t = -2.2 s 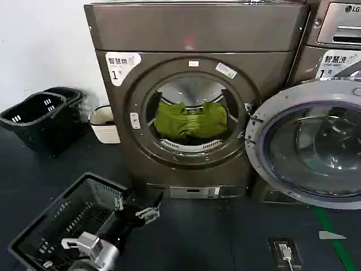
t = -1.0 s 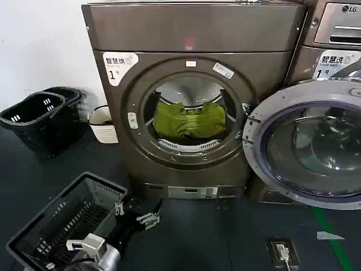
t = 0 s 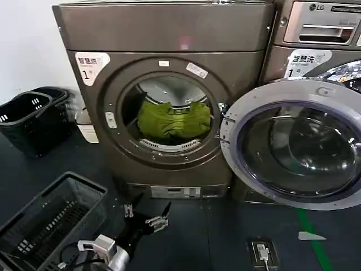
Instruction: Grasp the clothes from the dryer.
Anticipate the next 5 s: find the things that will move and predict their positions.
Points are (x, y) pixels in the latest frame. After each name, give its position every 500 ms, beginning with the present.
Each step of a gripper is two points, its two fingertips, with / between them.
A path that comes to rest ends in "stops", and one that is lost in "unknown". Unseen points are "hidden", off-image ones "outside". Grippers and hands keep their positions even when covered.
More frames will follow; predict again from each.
green garment: (174, 121) (167, 120) (162, 121) (162, 121) (162, 121) (161, 123) (160, 125) (161, 128) (160, 132) (158, 135) (159, 140)
black robot gripper: (143, 193)/(171, 201) (144, 193)/(172, 201) (145, 193)/(172, 201) (143, 192)/(170, 200) (134, 189)/(162, 196) (126, 187)/(155, 193) (120, 185)/(149, 191) (121, 187)/(150, 193) (121, 187)/(150, 193) (119, 186)/(148, 191) (119, 183)/(148, 189)

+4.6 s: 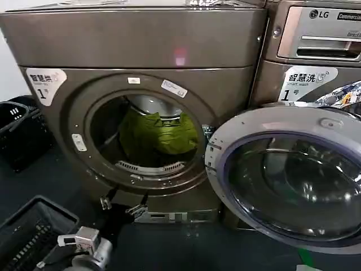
green garment: (158, 136) (159, 141) (156, 148) (153, 155) (151, 161) (151, 165) (151, 169) stops
black robot gripper: (119, 185)/(148, 191) (119, 183)/(148, 189) (119, 183)/(148, 189) (119, 183)/(148, 189) (119, 180)/(149, 187) (123, 167)/(151, 178) (127, 154)/(153, 170) (133, 143)/(158, 154) (132, 146)/(159, 152) (129, 153)/(158, 157) (126, 158)/(155, 160)

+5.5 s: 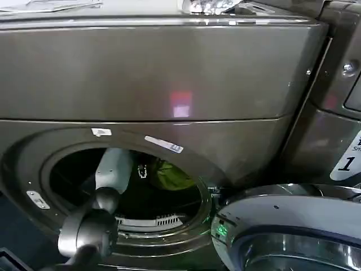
green garment: (151, 169) (151, 169) (151, 169) (151, 169) (151, 169) (151, 169) (151, 168) (145, 167) (145, 174) (146, 181) (143, 188)
black robot gripper: (120, 158)/(148, 160) (124, 158)/(151, 160) (128, 158)/(155, 160) (134, 158)/(156, 160) (144, 158)/(154, 160) (148, 158)/(152, 159) (148, 154)/(152, 155) (148, 146)/(152, 148) (146, 150)/(149, 152) (143, 154)/(146, 155) (138, 160)/(142, 161)

